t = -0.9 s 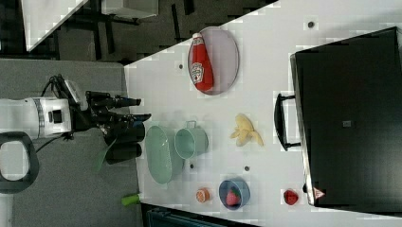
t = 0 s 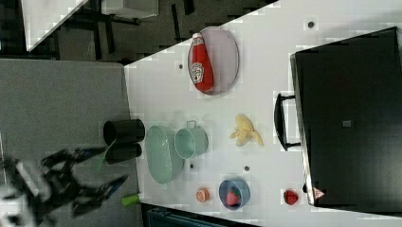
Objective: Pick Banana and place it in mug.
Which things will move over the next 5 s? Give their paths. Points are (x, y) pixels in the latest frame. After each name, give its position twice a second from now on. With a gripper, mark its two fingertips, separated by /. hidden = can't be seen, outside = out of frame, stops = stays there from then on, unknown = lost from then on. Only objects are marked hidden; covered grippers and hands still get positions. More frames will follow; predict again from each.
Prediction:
peeled yellow toy banana: (246, 130) (246, 130) (246, 130) (245, 130) (244, 128) (215, 131) (174, 135) (144, 143) (148, 155) (163, 150) (178, 145)
black robot gripper: (106, 149)/(128, 177) (159, 142)/(174, 158) (212, 136)/(221, 140) (237, 133)/(243, 133) (243, 133)/(248, 133) (218, 137)/(223, 138) (178, 143)/(183, 144) (148, 152)/(153, 153) (149, 160)/(154, 164) (160, 152)/(167, 158) (171, 144)/(179, 153)

